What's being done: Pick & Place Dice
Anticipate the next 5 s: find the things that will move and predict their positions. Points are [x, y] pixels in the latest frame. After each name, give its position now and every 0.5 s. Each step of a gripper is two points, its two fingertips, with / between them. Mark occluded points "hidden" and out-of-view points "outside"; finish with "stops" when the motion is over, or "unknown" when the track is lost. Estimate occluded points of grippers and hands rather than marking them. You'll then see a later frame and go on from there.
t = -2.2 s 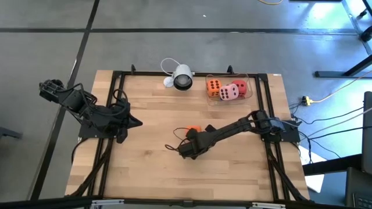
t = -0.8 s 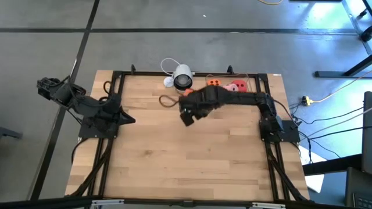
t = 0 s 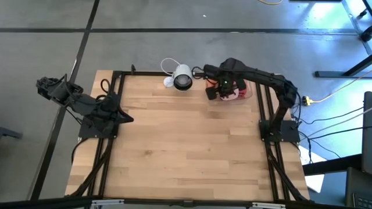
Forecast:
robot's left gripper: [134, 121]/[134, 121] [136, 118]/[136, 118] [137, 116]/[137, 116] [137, 115]/[137, 115] [137, 115]/[137, 115] [138, 112]/[138, 112] [136, 102]/[136, 102] [146, 105]/[146, 105] [146, 104]/[146, 104] [148, 98]/[148, 98] [150, 96]/[150, 96]
robot's right gripper: [225, 97]/[225, 97] [222, 94]/[222, 94] [223, 96]/[223, 96] [223, 98]/[225, 96] [219, 102]/[225, 97] [222, 91]/[229, 86] [240, 86]/[245, 82] [248, 97]/[253, 94] [245, 112]/[248, 109] [248, 111]/[248, 108] [251, 110]/[251, 107]

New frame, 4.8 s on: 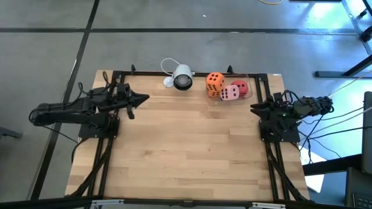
robot's left gripper: [151, 96]/[151, 96] [148, 100]/[148, 100] [142, 104]/[142, 104] [145, 109]/[145, 109] [148, 113]/[148, 113] [150, 118]/[150, 118] [150, 114]/[150, 114] stops
robot's right gripper: [250, 110]/[250, 106] [246, 114]/[247, 111] [239, 117]/[240, 114] [236, 118]/[236, 115] stops

